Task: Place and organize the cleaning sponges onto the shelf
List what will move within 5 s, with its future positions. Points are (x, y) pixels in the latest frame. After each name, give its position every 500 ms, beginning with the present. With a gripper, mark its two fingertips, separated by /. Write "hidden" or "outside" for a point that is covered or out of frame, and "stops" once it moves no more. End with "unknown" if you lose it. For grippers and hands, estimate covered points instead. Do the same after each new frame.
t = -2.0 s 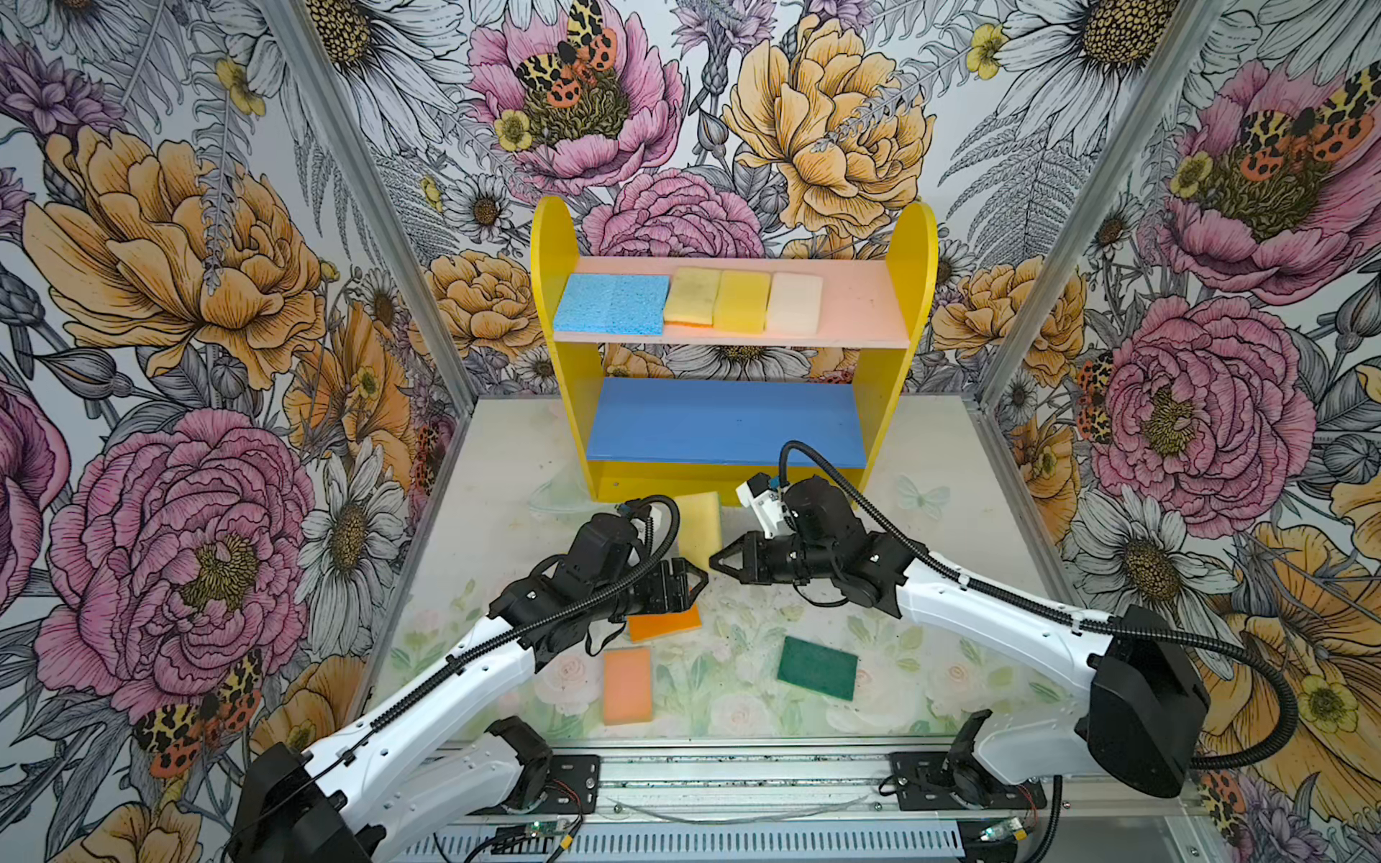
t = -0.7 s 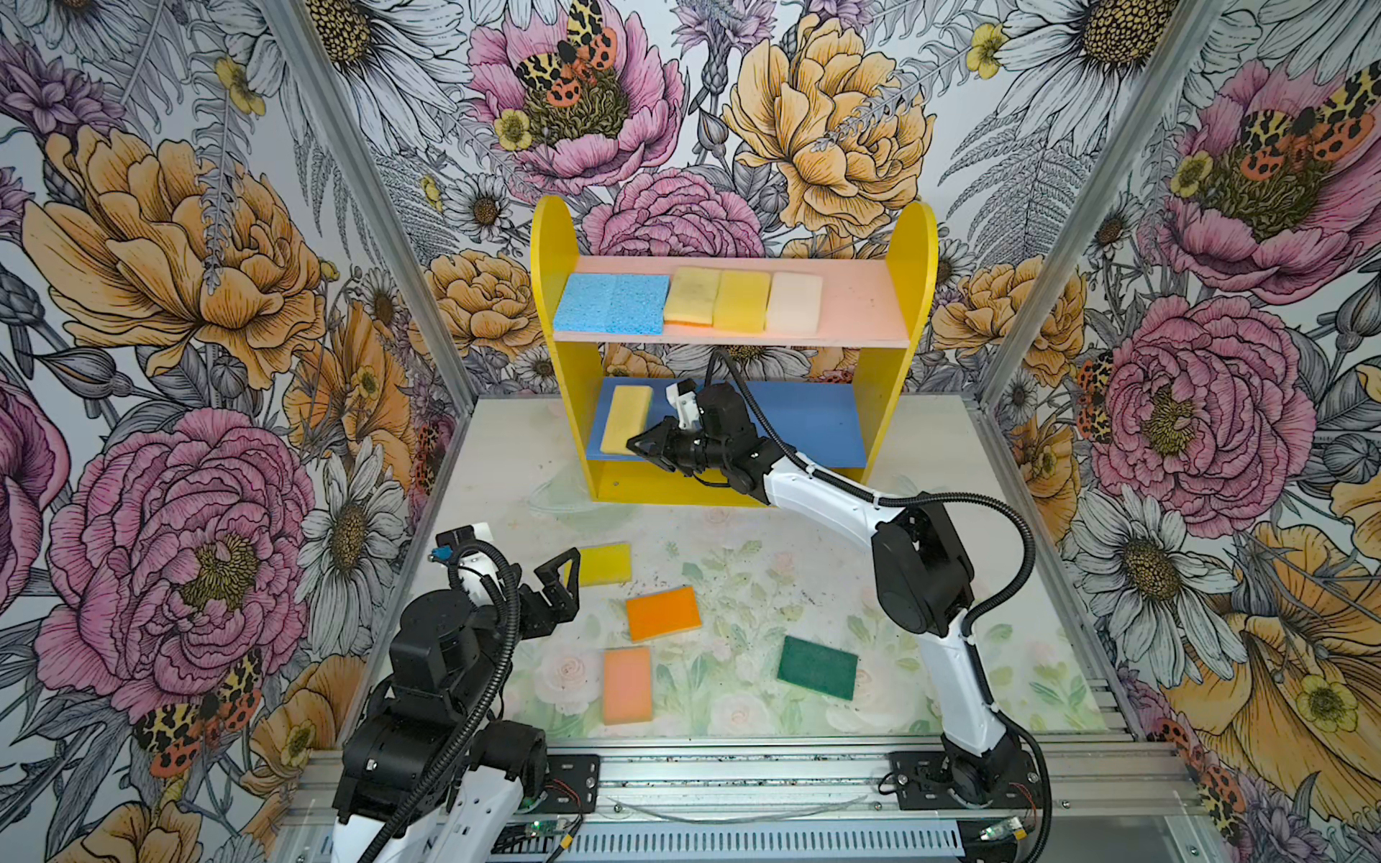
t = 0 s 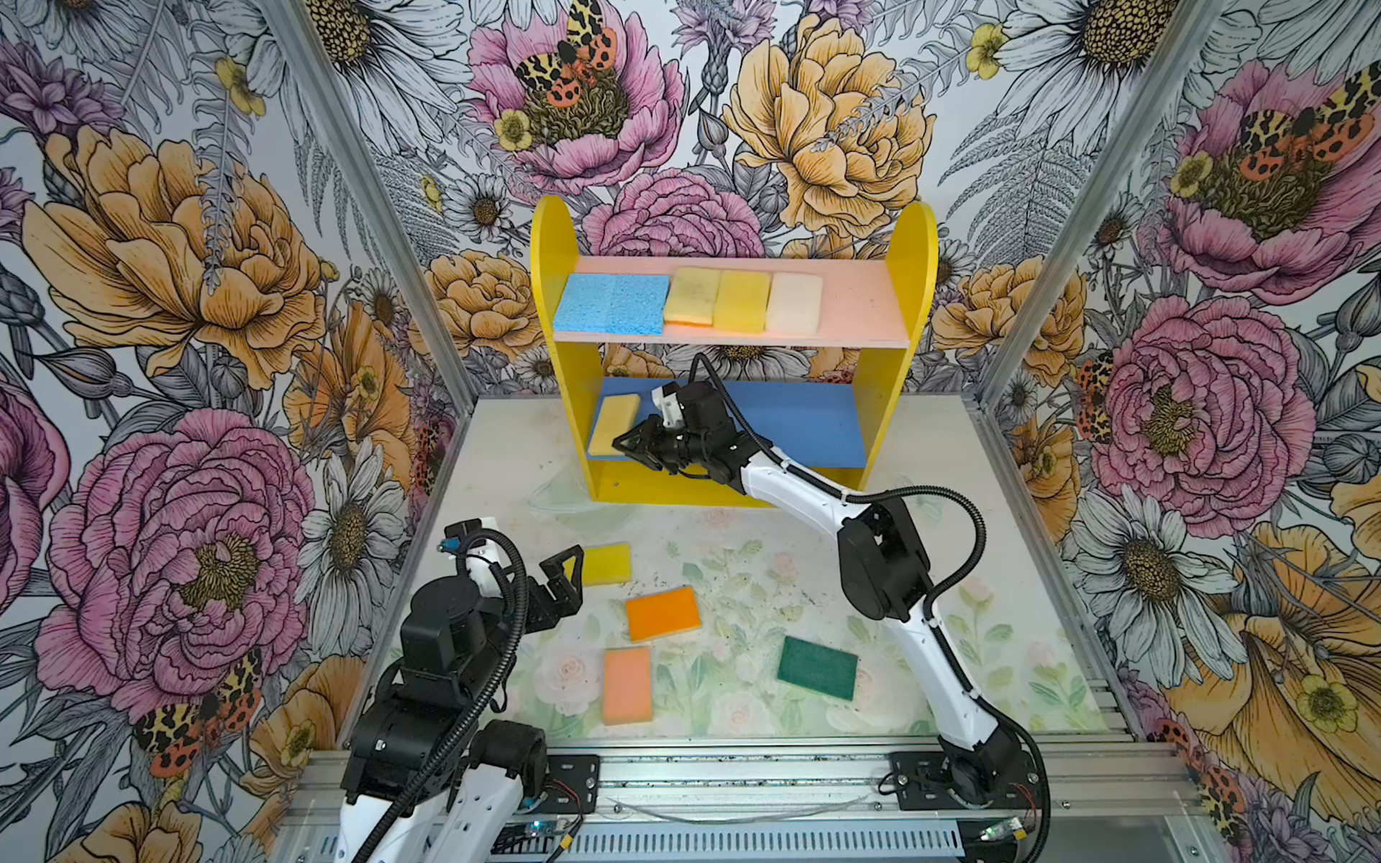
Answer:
robot's left gripper: (524, 565)/(579, 550) (526, 565)/(581, 550) (526, 565)/(582, 550) (527, 565)/(582, 550) (527, 565)/(582, 550) (528, 566)/(584, 551) (528, 566)/(584, 552) (531, 566)/(587, 554) (532, 566)/(588, 554) (534, 566)/(590, 553) (566, 571)/(616, 556)
robot's right gripper: (616, 441)/(621, 446) (614, 430)/(630, 443) (620, 431)/(643, 440) (612, 440)/(642, 439) (608, 461)/(641, 443) (613, 471)/(646, 446) (630, 462)/(665, 449) (608, 437)/(641, 439) (598, 427)/(628, 429) (613, 431)/(647, 429) (664, 493)/(710, 478)

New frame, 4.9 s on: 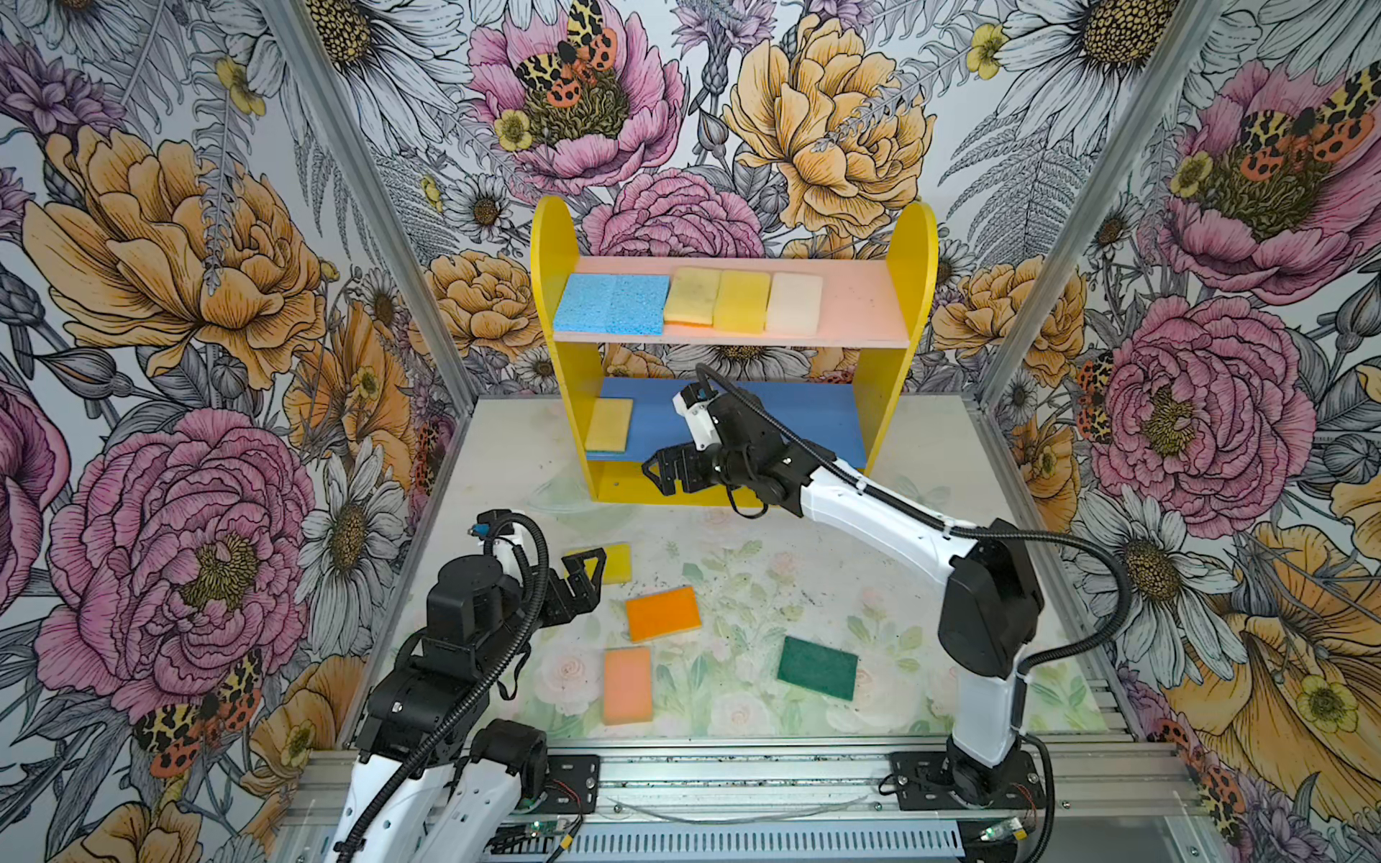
dark green sponge: (818, 667) (818, 667) (818, 667) (803, 647) (787, 622) (755, 579) (729, 563) (699, 542) (710, 561) (708, 556) (710, 544)
robot's left gripper: (550, 568)/(603, 554) (666, 629)/(718, 628) (708, 641)/(761, 642) (700, 643)/(749, 639) (706, 629)/(744, 614) (718, 597)/(747, 584) (726, 575)/(735, 570) (698, 546)/(699, 546) (707, 565)/(708, 565) (707, 560)/(707, 560) (694, 563)/(708, 550)
robot's right gripper: (645, 466)/(690, 454) (784, 634)/(835, 631) (827, 668)/(866, 674) (840, 671)/(846, 672) (818, 629)/(819, 630) (775, 576)/(775, 577) (760, 575)/(761, 576) (760, 562)/(778, 573) (737, 572)/(753, 566) (741, 577)/(748, 574) (748, 566)/(749, 566)

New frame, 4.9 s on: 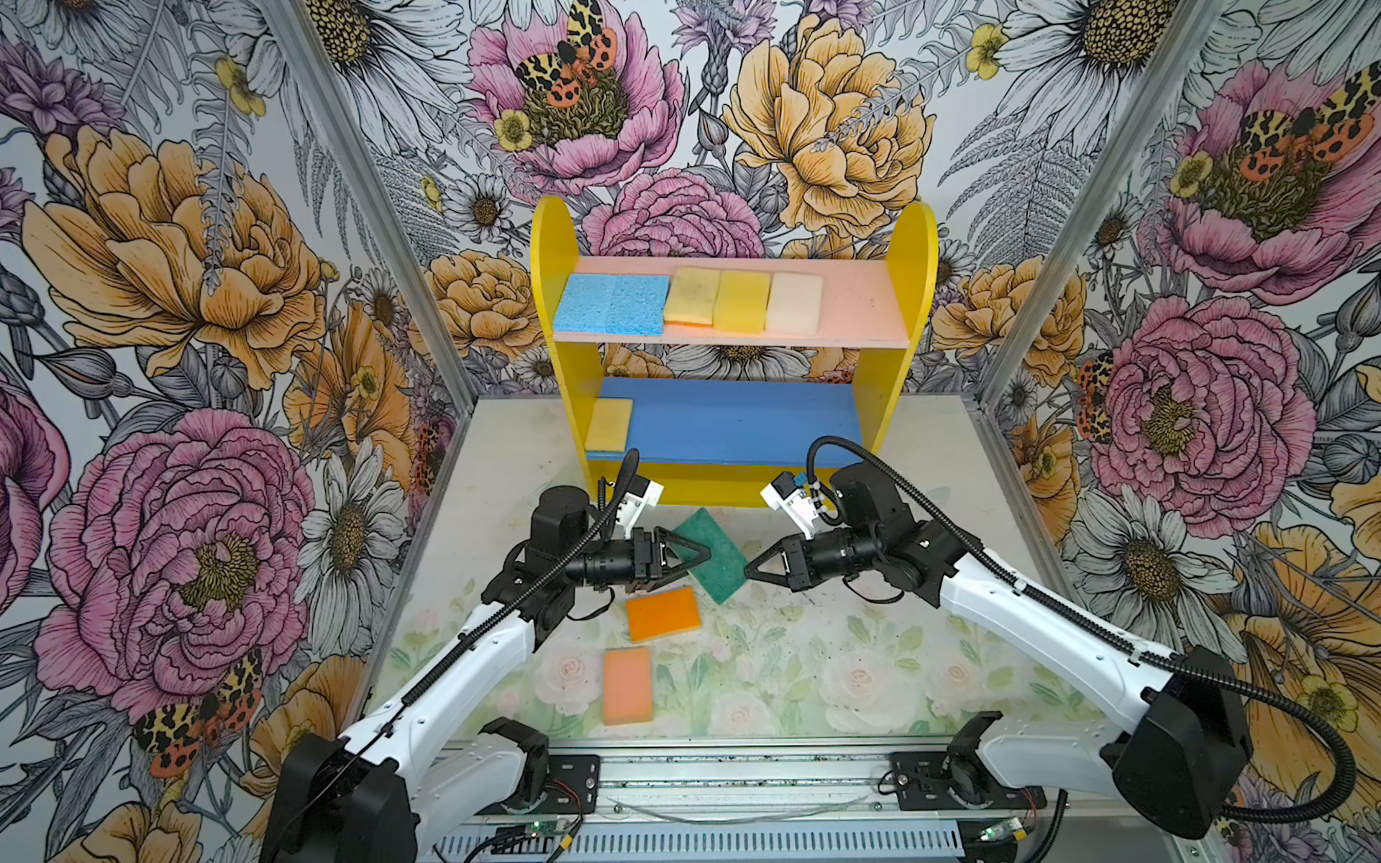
dark green sponge: (708, 554) (720, 504) (690, 450) (664, 428) (652, 427) stops
robot's left gripper: (700, 563)/(709, 554) (622, 537)/(651, 521) (540, 557)/(590, 532) (520, 555)/(577, 535) (520, 556)/(577, 536) (520, 556)/(577, 536) (520, 556)/(577, 536) (520, 556)/(577, 536) (520, 556)/(577, 536) (520, 556)/(577, 536) (574, 573)/(630, 560)
robot's right gripper: (747, 571)/(748, 571) (750, 530)/(751, 530) (708, 475)/(709, 476) (677, 453)/(678, 454) (660, 452)/(661, 453) (661, 451)/(662, 451) (659, 451)/(660, 452) (653, 443)/(662, 453) (655, 430)/(669, 446) (655, 454)/(672, 472) (716, 545)/(739, 556)

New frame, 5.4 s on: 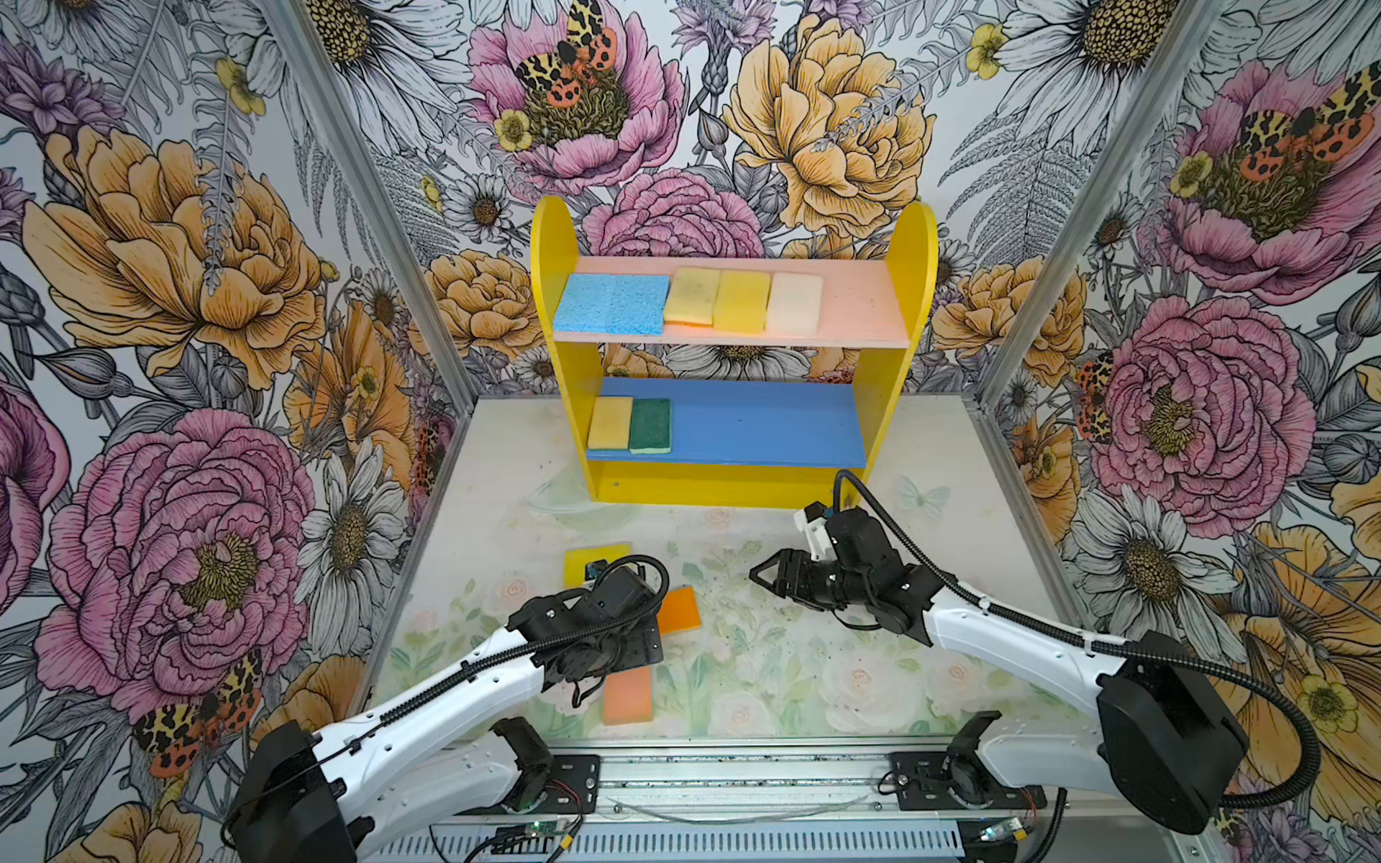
salmon pink sponge: (626, 686) (637, 682) (630, 682) (659, 613) (675, 575) (683, 554) (682, 552) (685, 548) (696, 528) (713, 494) (711, 469)
robot's left gripper: (597, 654)/(654, 641) (595, 681)/(653, 665) (629, 675)/(649, 670) (667, 604)/(676, 600) (691, 543)/(696, 538) (697, 534)/(701, 530) (697, 533)/(701, 529) (690, 539)/(707, 522) (621, 544)/(648, 524) (567, 567)/(610, 533) (558, 574)/(602, 536)
robot's right gripper: (751, 575)/(773, 584) (745, 578)/(768, 586) (746, 583)/(769, 592) (743, 574)/(762, 585) (716, 554)/(726, 563) (703, 563)/(712, 571) (700, 570)/(704, 574) (700, 569)/(703, 572) (718, 548)/(723, 551) (725, 513)/(731, 516) (723, 489)/(730, 493)

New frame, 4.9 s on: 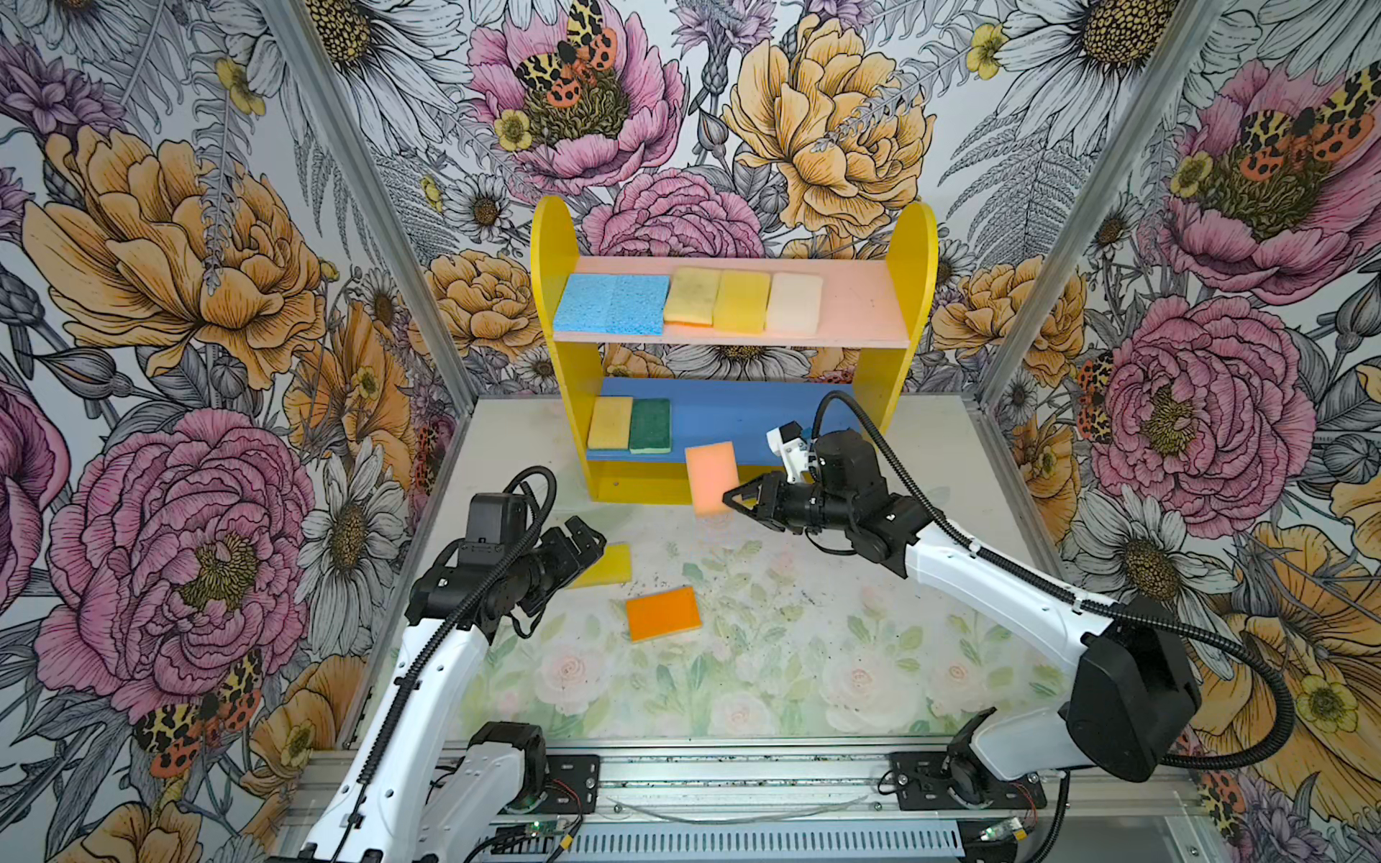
salmon pink sponge: (714, 477) (705, 449) (701, 433) (700, 429) (695, 425) stops
robot's right gripper: (725, 497)/(731, 500) (713, 466)/(720, 470) (709, 447)/(716, 451) (707, 443)/(714, 448) (702, 440)/(708, 445) (696, 431)/(704, 438) (696, 433)/(708, 443) (698, 430)/(719, 444) (701, 434)/(726, 445) (686, 425)/(711, 434) (687, 427)/(712, 437)

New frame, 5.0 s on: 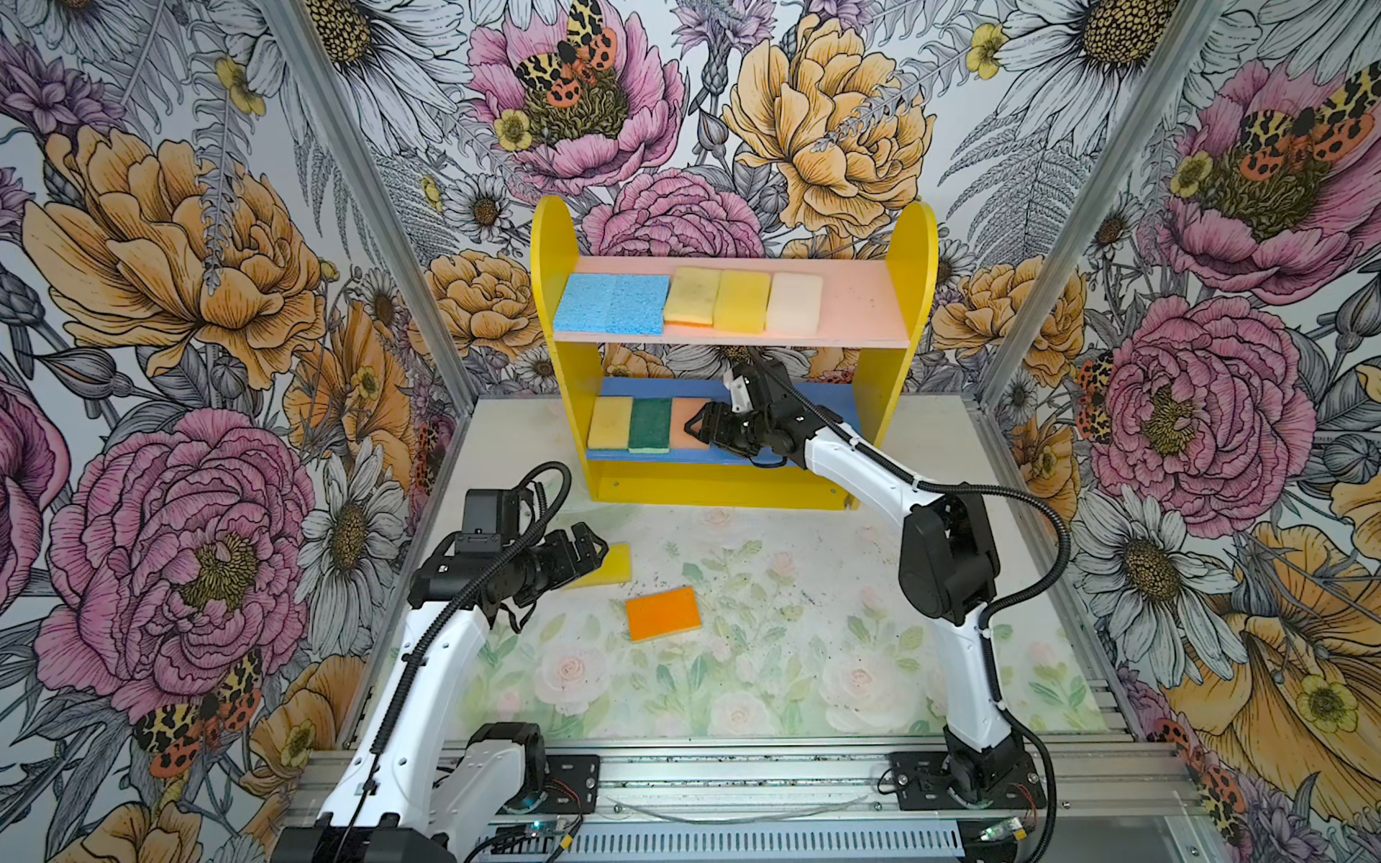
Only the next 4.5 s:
robot's left gripper: (558, 574)/(606, 548) (558, 574)/(607, 548) (573, 575)/(621, 551) (617, 607)/(670, 593) (621, 634)/(675, 617) (630, 635)/(682, 618) (656, 643)/(710, 632) (699, 622)/(753, 613) (651, 613)/(692, 600) (660, 625)/(688, 618)
robot's right gripper: (687, 427)/(712, 437) (708, 452)/(734, 461) (746, 516)/(777, 522) (781, 551)/(822, 555) (782, 558)/(821, 560) stops

